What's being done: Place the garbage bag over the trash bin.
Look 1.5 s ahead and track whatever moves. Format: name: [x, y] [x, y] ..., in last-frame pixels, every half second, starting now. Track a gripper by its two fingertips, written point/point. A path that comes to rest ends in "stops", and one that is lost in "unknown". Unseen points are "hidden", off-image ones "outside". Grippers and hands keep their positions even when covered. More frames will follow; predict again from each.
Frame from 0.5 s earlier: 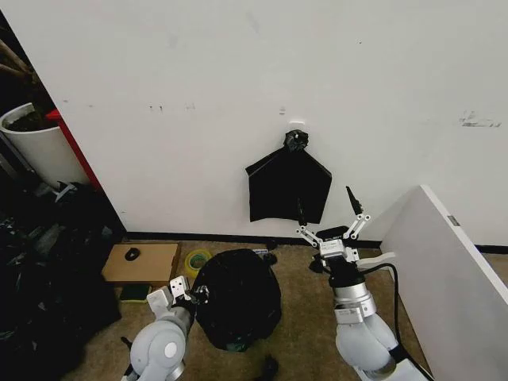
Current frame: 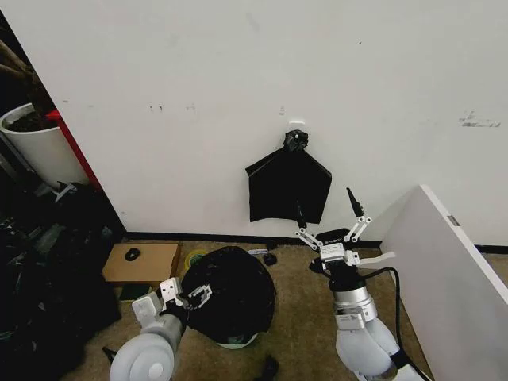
robot's left gripper: [186, 290]/[209, 280] [178, 292]/[206, 279] [154, 227]/[193, 225] [145, 231]/[188, 228]
robot's right gripper: [348, 191]/[303, 203] [346, 194]/[302, 206] [344, 205]/[304, 212] [333, 221]/[294, 232]

